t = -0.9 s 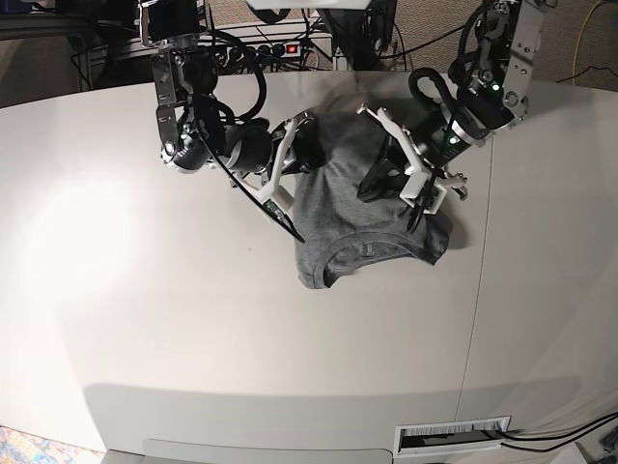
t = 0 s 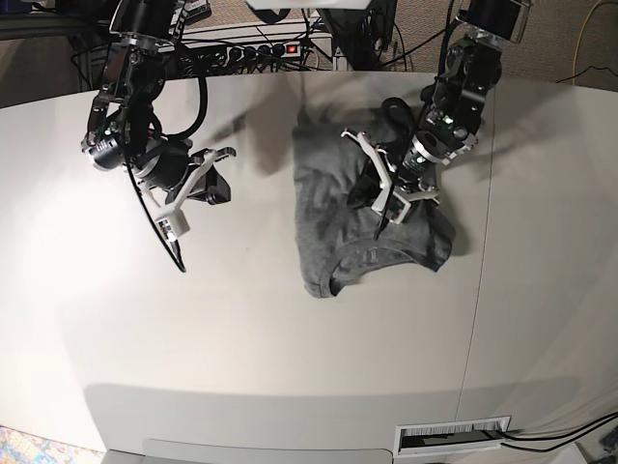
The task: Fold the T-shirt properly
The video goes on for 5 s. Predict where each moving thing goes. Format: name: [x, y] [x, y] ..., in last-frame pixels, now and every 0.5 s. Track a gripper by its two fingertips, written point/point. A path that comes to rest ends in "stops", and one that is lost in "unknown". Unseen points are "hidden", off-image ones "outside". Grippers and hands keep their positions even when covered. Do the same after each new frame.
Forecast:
grey T-shirt: [367, 201] [413, 213] [460, 225] [494, 231] [501, 228] stops
robot's left gripper: [361, 204]/[360, 203] [427, 237]/[425, 236] [466, 238]/[465, 237] [489, 232]/[488, 231] [487, 244]/[486, 243] [451, 193]/[449, 191] [447, 99]/[446, 98] [459, 52]/[458, 51] [454, 4]/[453, 3] outside outside
robot's right gripper: [224, 186]/[224, 187] [205, 182]/[204, 182] [179, 175]/[179, 175] [177, 176]/[176, 176] [177, 176]/[176, 176] [186, 142]/[185, 142] [167, 81]/[167, 82] [165, 6]/[165, 6] outside outside [258, 18]/[257, 18]

